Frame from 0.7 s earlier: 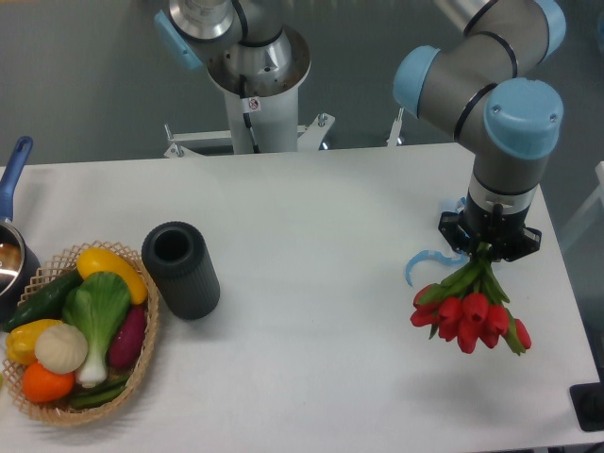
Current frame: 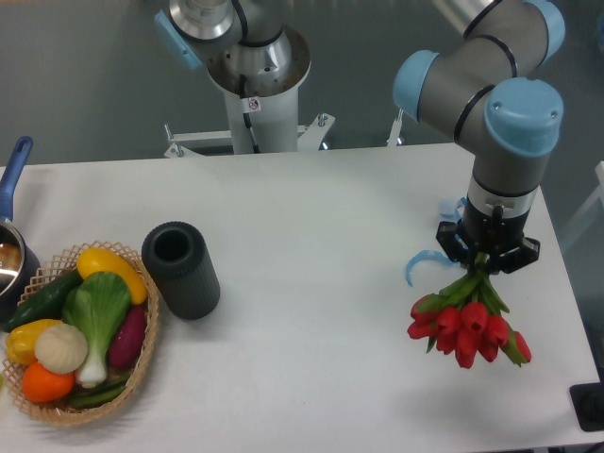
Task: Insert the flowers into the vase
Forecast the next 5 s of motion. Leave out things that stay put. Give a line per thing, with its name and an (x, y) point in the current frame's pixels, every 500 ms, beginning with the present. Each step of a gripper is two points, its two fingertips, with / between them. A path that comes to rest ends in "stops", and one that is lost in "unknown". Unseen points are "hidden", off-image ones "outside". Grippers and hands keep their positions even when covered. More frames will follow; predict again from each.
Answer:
red tulip bouquet: (470, 316) (420, 317) (353, 300) (226, 224) (142, 162) (124, 159) (129, 181) (134, 203) (149, 227) (162, 243) (167, 239)
gripper: (478, 274)/(478, 274) (442, 299)/(442, 299) (353, 308)/(353, 308) (224, 253)/(224, 253) (144, 194)/(144, 194) (119, 197)/(119, 197) (120, 213)/(119, 212) (142, 243)/(138, 233) (173, 257)/(149, 216) (188, 259)/(159, 212) (224, 254)/(189, 210)

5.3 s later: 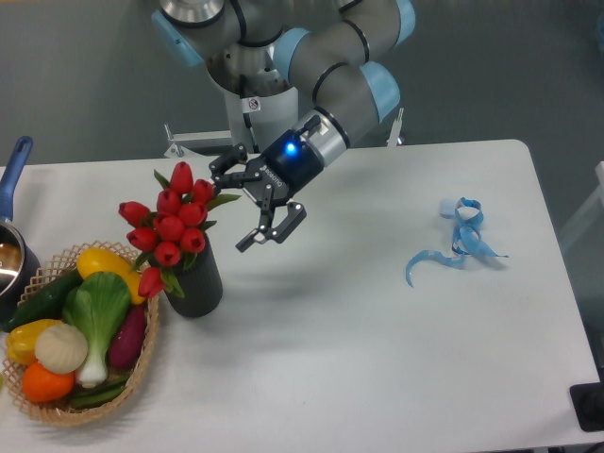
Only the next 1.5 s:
gripper: (237, 248)/(200, 205) (268, 217)/(227, 185) (363, 196)/(310, 175) (502, 219)/(444, 205)

